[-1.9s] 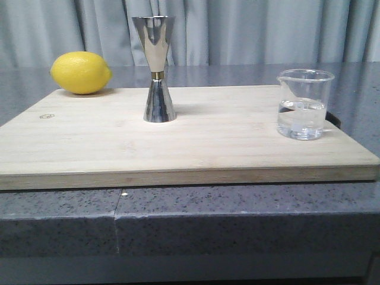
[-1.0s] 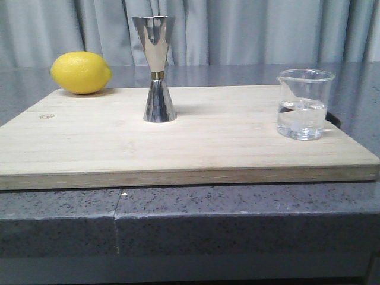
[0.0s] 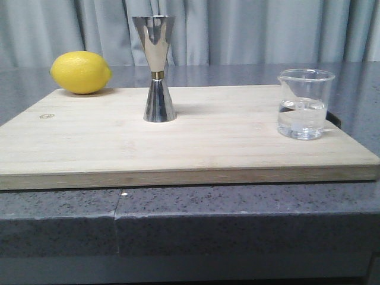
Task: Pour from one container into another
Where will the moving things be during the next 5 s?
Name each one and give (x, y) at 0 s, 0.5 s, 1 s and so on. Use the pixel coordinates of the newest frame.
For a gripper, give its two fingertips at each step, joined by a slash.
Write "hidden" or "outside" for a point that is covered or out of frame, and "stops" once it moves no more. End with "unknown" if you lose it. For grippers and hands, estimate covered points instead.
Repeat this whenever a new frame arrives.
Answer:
steel jigger: (157, 69) (157, 69) (157, 69) (157, 69) (157, 69) (157, 69) (157, 69) (157, 69) (157, 69) (161, 56) (164, 40)
robot's left gripper: outside outside outside outside outside outside (1, 27)/(21, 12) (110, 46)/(122, 45) (170, 63)/(184, 66) (179, 56)/(185, 57) (187, 27)/(192, 26)

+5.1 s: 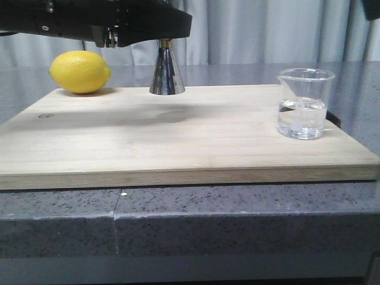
small glass beaker: (304, 105) (304, 105) (304, 105) (300, 95) (279, 46) hidden hidden hidden hidden hidden hidden
robot's right gripper: outside (308, 67)/(364, 62) (270, 105)/(323, 93) (273, 105)/(306, 97) (272, 86)/(302, 79) outside outside outside outside outside outside

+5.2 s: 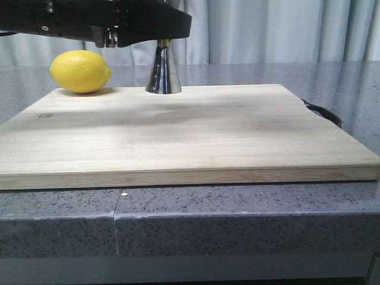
small glass beaker: hidden hidden hidden hidden hidden hidden (303, 19) (291, 62) (275, 83) (272, 87) (272, 87)
robot's right gripper: outside outside outside outside outside outside (281, 22)/(311, 17) (263, 64)/(292, 60) (251, 82)/(278, 77) (247, 88)/(275, 82) (248, 58)/(295, 50)

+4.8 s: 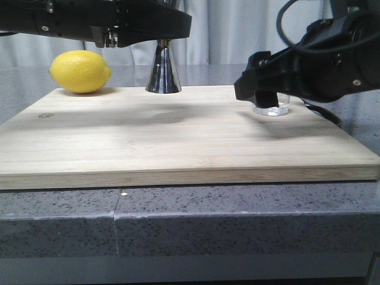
steel jigger: (163, 37) (163, 37) (163, 37) (157, 44) (150, 52) (147, 58) (147, 63) (144, 67) stops
robot's left gripper: (187, 28)/(192, 27) (187, 28)/(192, 27) (187, 28)/(192, 27) (177, 27)/(182, 26) (168, 27)/(172, 28) (169, 54)/(174, 55) (169, 57)/(173, 58) (169, 59)/(173, 61) (162, 65)/(168, 68) (96, 48)/(104, 54) outside
robot's right gripper: (241, 88)/(284, 79) outside outside outside outside outside outside outside outside outside outside

